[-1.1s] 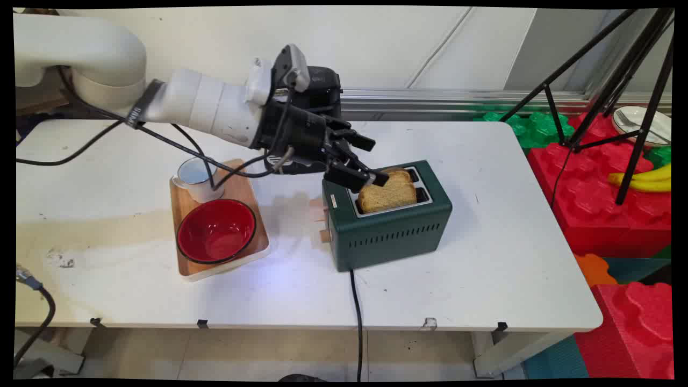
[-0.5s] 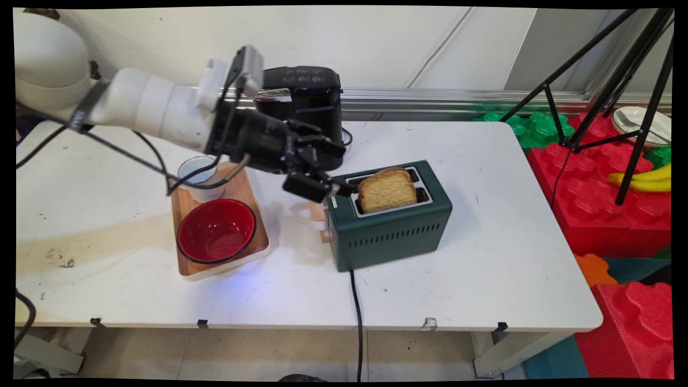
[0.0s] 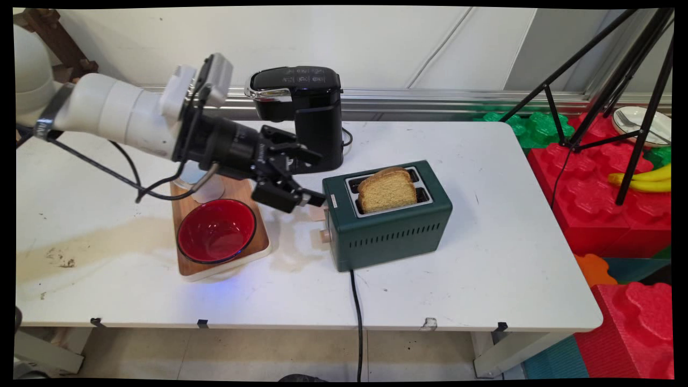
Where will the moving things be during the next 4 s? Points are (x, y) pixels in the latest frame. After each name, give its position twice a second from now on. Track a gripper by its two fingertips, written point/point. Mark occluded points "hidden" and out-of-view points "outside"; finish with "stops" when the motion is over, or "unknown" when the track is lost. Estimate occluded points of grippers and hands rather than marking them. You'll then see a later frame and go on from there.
pink toaster lever: (317, 210) (317, 210) (317, 210) (317, 210) (317, 210) (317, 210) (318, 214) (319, 219) (319, 224)
black robot gripper: (324, 201)/(319, 159) (303, 208)/(301, 169) (302, 200)/(303, 188) (306, 200)/(307, 191) (310, 201)/(312, 193) (317, 202)/(319, 195) (318, 207)/(320, 201) (318, 212)/(320, 207) (318, 218)/(320, 213)

